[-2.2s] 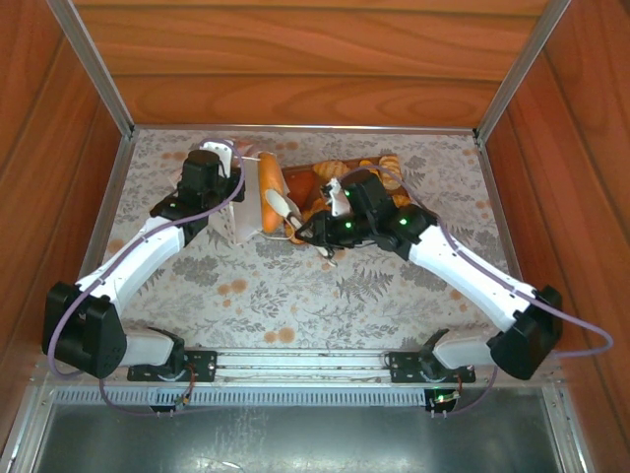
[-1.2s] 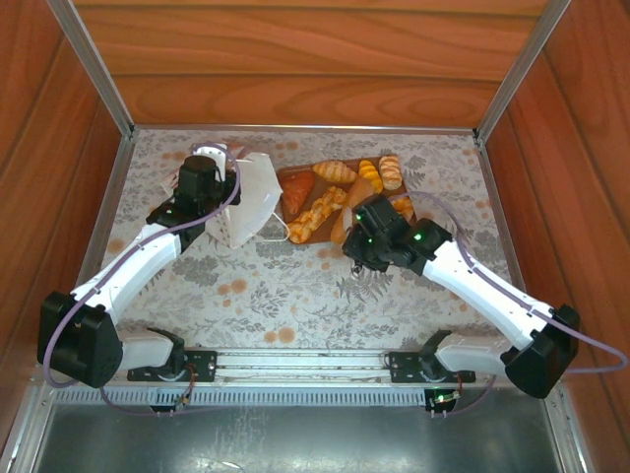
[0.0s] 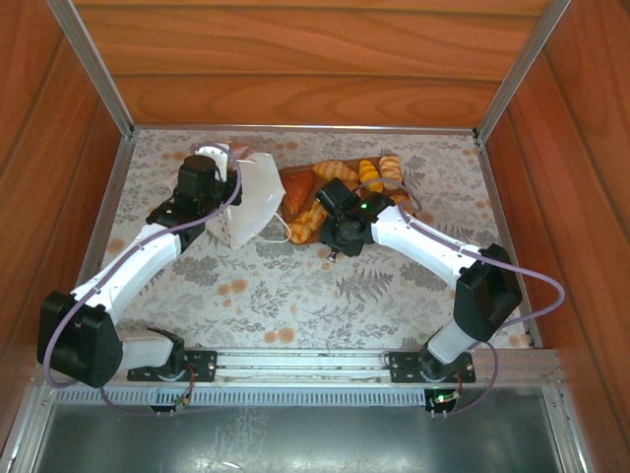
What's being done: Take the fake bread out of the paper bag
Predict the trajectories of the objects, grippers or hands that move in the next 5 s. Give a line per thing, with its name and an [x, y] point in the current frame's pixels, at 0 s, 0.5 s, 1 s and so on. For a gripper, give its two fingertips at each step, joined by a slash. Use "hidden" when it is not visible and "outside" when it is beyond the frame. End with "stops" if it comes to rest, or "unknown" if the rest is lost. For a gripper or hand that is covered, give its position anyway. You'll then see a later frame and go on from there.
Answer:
white paper bag: [234, 193] [234, 193] [235, 193] [236, 193] [237, 193] [241, 192] [241, 192] [233, 194] [237, 191] [237, 179] [218, 154]
white-tipped metal tongs: [340, 224] [340, 223] [341, 221] [342, 220] [346, 218] [329, 214] [311, 211] [316, 212] [337, 208] [369, 205] [390, 208]
robot's left gripper: [236, 172]/[236, 172] [236, 172]/[236, 172] [237, 172]/[237, 172] [237, 172]/[238, 172] [237, 172]/[238, 172] [240, 170]/[240, 170] [242, 180]/[242, 180] [217, 183]/[217, 183] [210, 181]/[210, 182] [201, 167]/[201, 167] [177, 140]/[177, 140]
robot's right gripper: [326, 239]/[340, 246] [324, 237]/[341, 245] [327, 232]/[341, 239] [328, 232]/[345, 241] [333, 227]/[351, 236] [314, 217]/[329, 222] [305, 225]/[319, 228] [313, 231]/[326, 231] [334, 228]/[347, 229] [363, 224]/[379, 227] [382, 224]/[398, 229]

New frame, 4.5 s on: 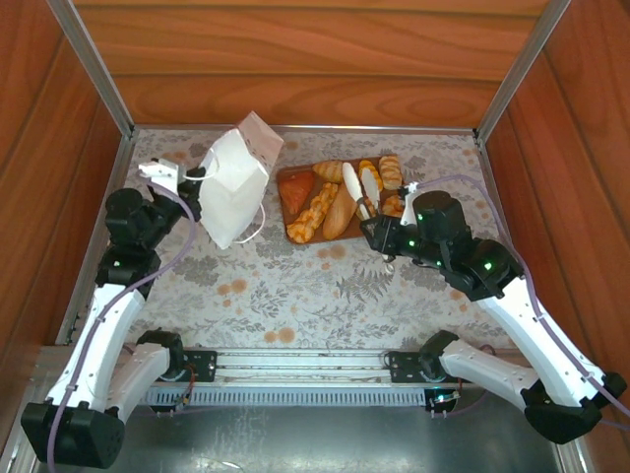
white paper bag: [237, 179] [218, 154] [216, 156] [218, 166] [228, 157] [233, 151] stops
white-tipped metal tongs: [369, 205] [390, 208] [399, 224] [405, 243] [400, 264] [396, 276] [389, 279] [388, 280] [380, 280] [370, 281] [369, 280]
robot's left gripper: [202, 168]/[202, 168] [177, 140]/[177, 140] [182, 148]/[182, 148] [186, 151]/[186, 151] [196, 138]/[196, 138] [202, 132]/[204, 128] [201, 138]/[213, 116] [199, 151]/[213, 128] [179, 175]/[197, 154] [148, 193]/[174, 173] [140, 203]/[168, 181]
robot's right gripper: [363, 224]/[378, 227] [382, 224]/[398, 229] [391, 230]/[408, 236] [395, 255]/[411, 260] [388, 276]/[403, 280] [381, 288]/[397, 293] [376, 289]/[391, 294] [376, 292]/[391, 296] [371, 298]/[388, 301] [361, 292]/[380, 293] [358, 285]/[392, 289]

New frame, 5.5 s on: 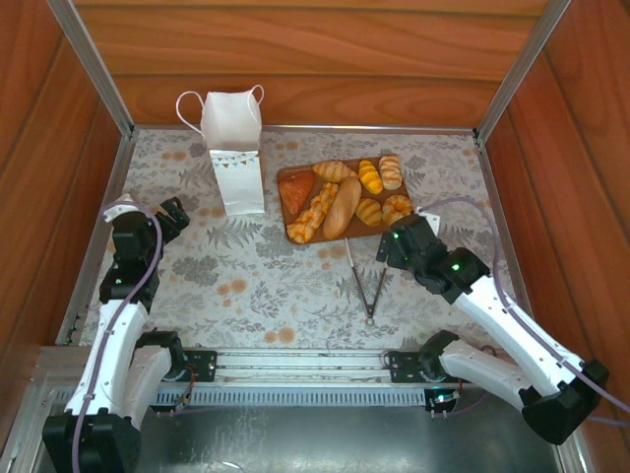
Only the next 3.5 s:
robot's left gripper: [148, 219]/[177, 199] [159, 218]/[195, 210] [162, 219]/[198, 217] [162, 215]/[197, 213] [161, 209]/[196, 207] stops
robot's right gripper: [386, 241]/[423, 250] [414, 219]/[452, 231] [423, 217]/[459, 228] [418, 216]/[453, 227] [412, 211]/[446, 218] [409, 207]/[441, 212] stops

